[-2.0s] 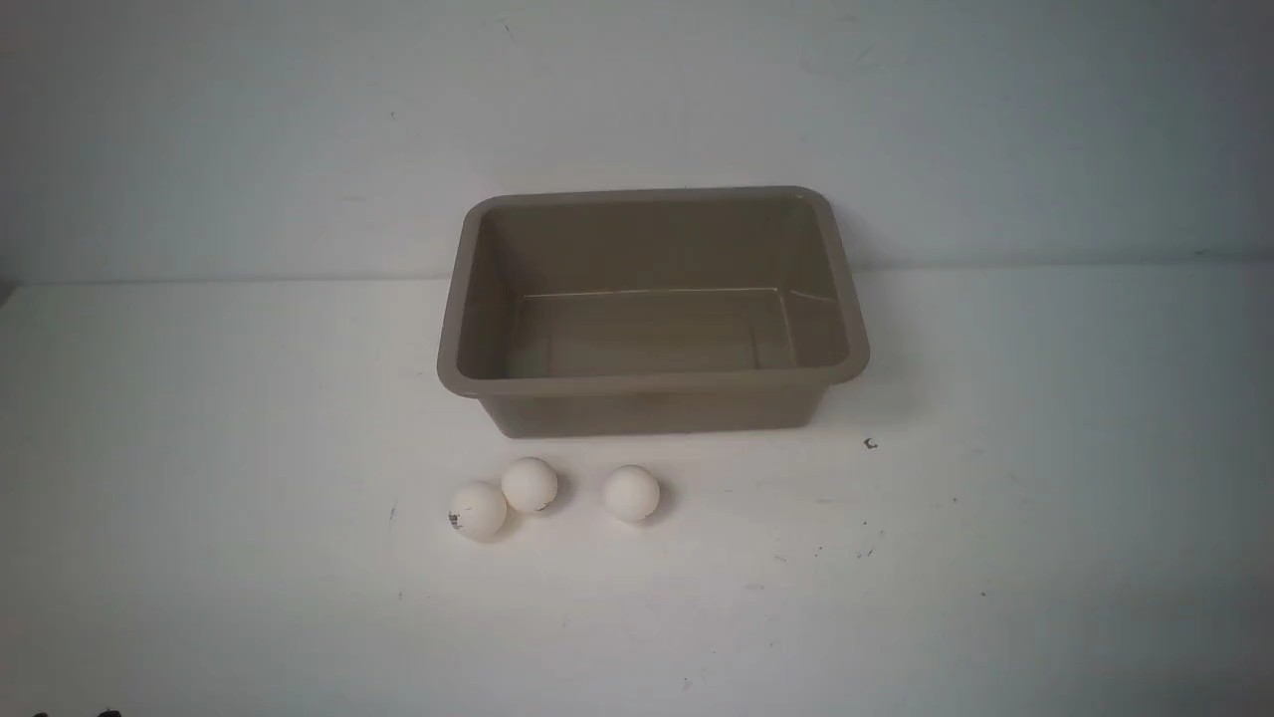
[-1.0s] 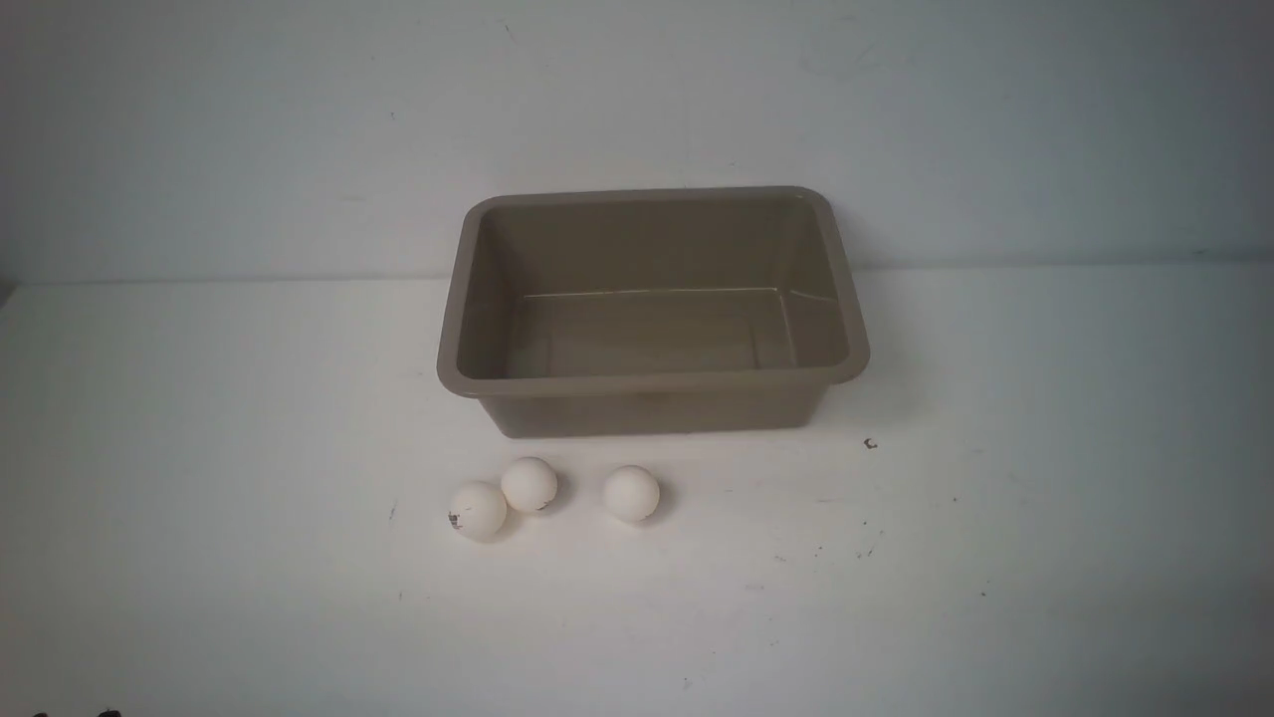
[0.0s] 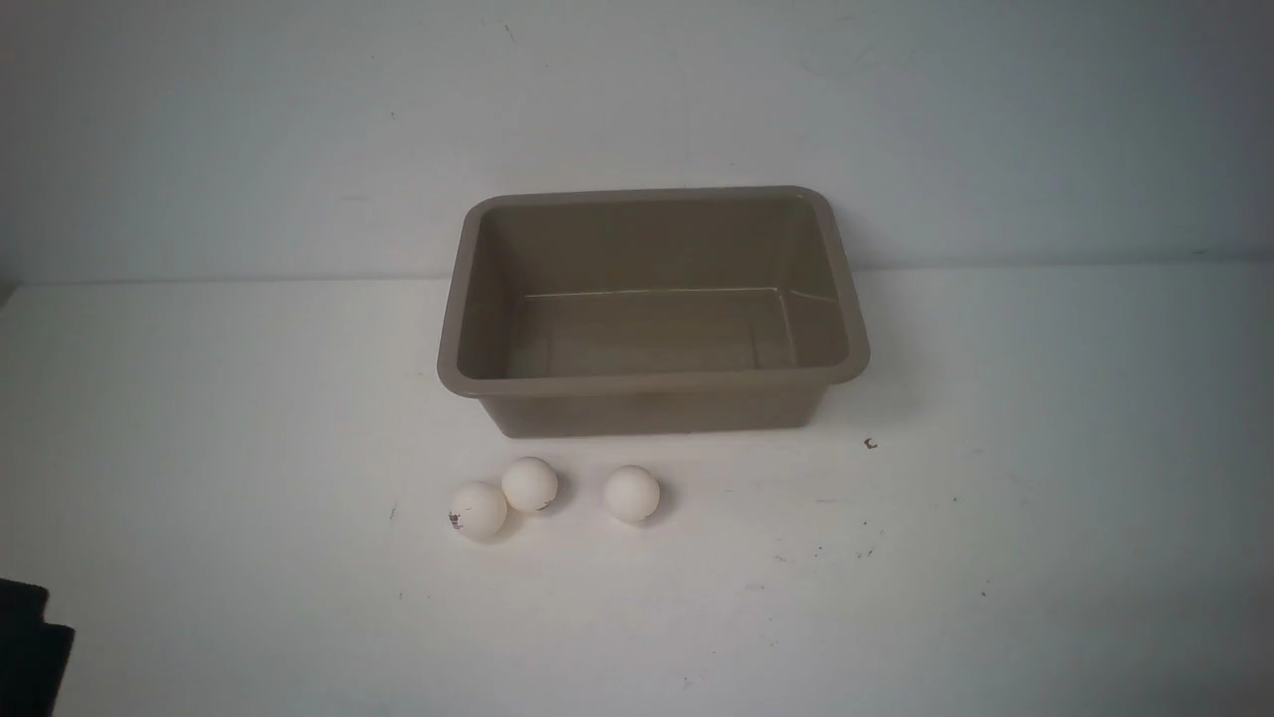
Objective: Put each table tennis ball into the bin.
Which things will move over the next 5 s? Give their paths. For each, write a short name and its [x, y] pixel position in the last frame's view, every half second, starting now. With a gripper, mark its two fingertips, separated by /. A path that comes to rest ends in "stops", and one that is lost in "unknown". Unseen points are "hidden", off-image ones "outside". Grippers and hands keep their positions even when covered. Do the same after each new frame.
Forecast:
white table tennis ball: [478, 510] [478, 510] [476, 510] [472, 508] [466, 506] [449, 504] [429, 506] [410, 514] [358, 513] [496, 263] [559, 341]
white table tennis ball: [529, 484] [529, 484] [523, 480] [514, 470] [504, 468] [489, 467] [474, 464] [450, 456] [418, 451] [373, 452] [338, 460]
robot's left gripper: [43, 625]/[19, 593] outside outside [117, 374]/[162, 390] [211, 453]/[263, 468] [342, 459]/[405, 479] [391, 449]/[446, 468] [390, 503]/[443, 521] [350, 537]/[394, 548] [506, 238]/[549, 251] [528, 278]/[594, 300]

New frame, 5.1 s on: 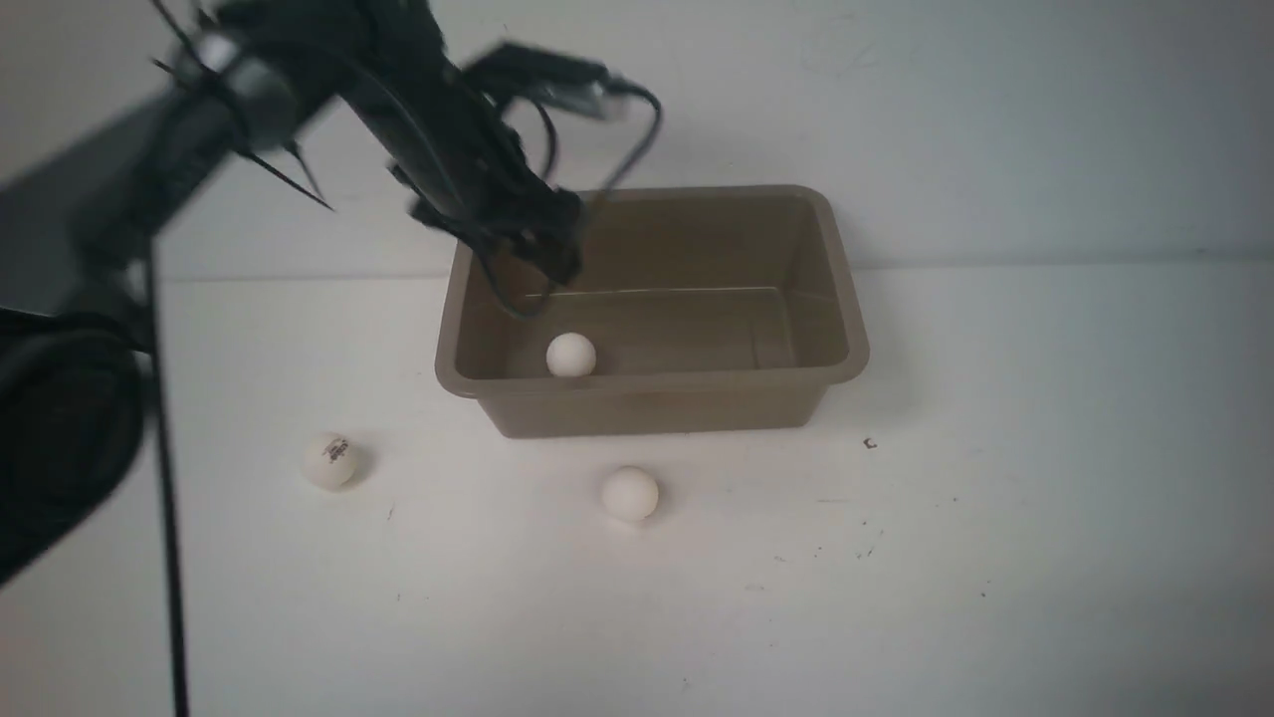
white table tennis ball: [571, 356] [605, 331] [632, 326] [667, 323] [705, 321] [721, 319] [714, 320] [703, 321] [693, 322] stops
white table tennis ball: [330, 462] [307, 464] [280, 469] [251, 482] [221, 488] [221, 486] [226, 483] [272, 420] [419, 356] [537, 348] [556, 362]
robot's left gripper: [476, 224]/[542, 249] [130, 280]/[209, 276] [177, 434]/[251, 429] [193, 451]/[264, 446] [184, 488]/[250, 483] [198, 478]/[242, 474] [208, 484]/[251, 479] [224, 465]/[266, 458] [420, 255]/[462, 260] [524, 337]/[562, 349] [517, 286]/[576, 304]

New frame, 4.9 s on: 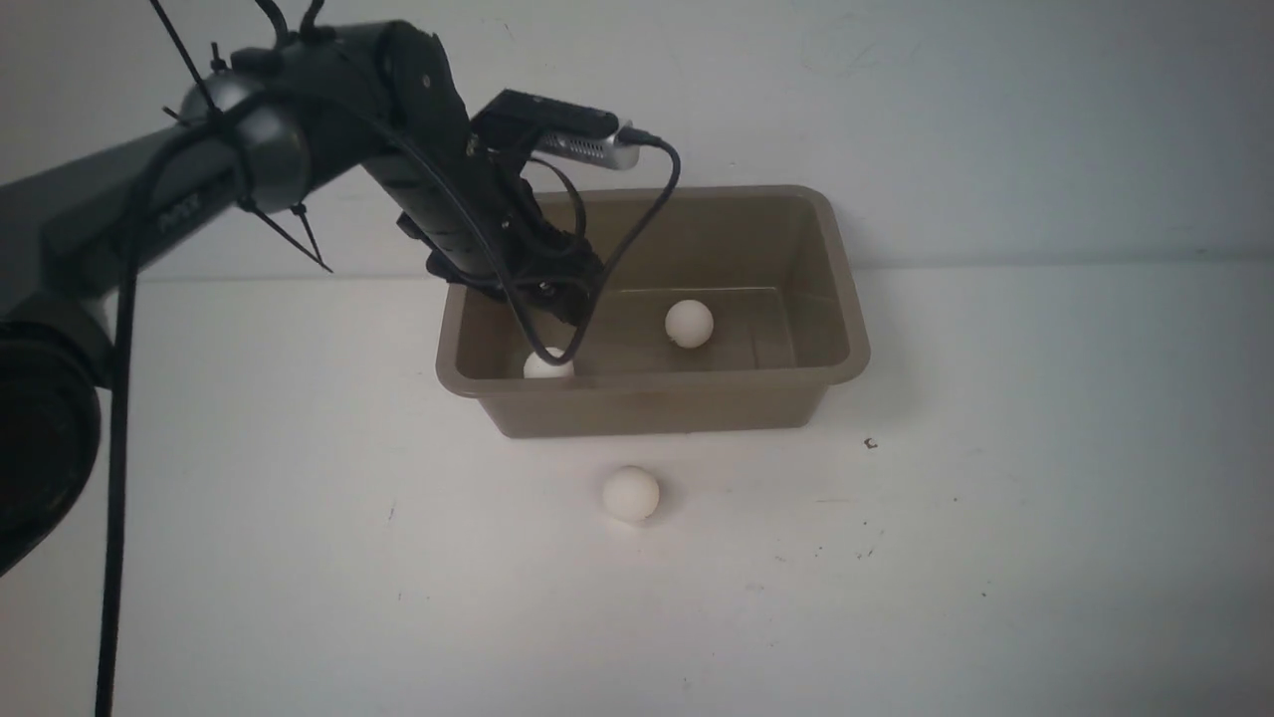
white table tennis ball: [549, 368] [581, 339] hidden hidden hidden [653, 319] stops
white table tennis ball: [631, 494] [631, 494] hidden hidden [639, 498] hidden hidden [526, 364] [530, 355] [536, 347] [538, 358]
robot's left gripper: [520, 294]/[579, 312] [575, 334]/[630, 362] [592, 485]/[646, 519] [608, 479]/[661, 510] [617, 493]/[667, 521] [612, 535]/[653, 560] [620, 261]/[666, 285] [499, 284]/[547, 303] [450, 242]/[515, 268] [206, 397]/[285, 428] outside/[40, 614]

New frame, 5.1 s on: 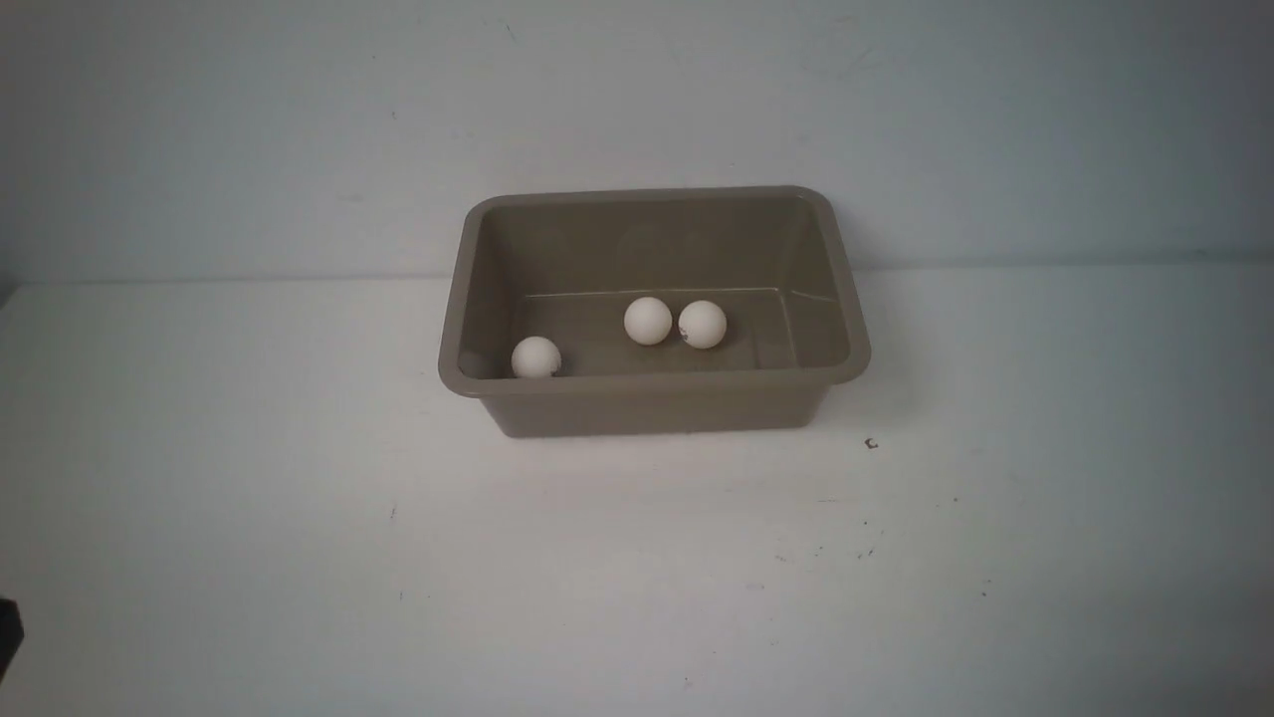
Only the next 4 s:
robot's left gripper: outside/[24, 614] outside outside outside/[85, 698] outside stops

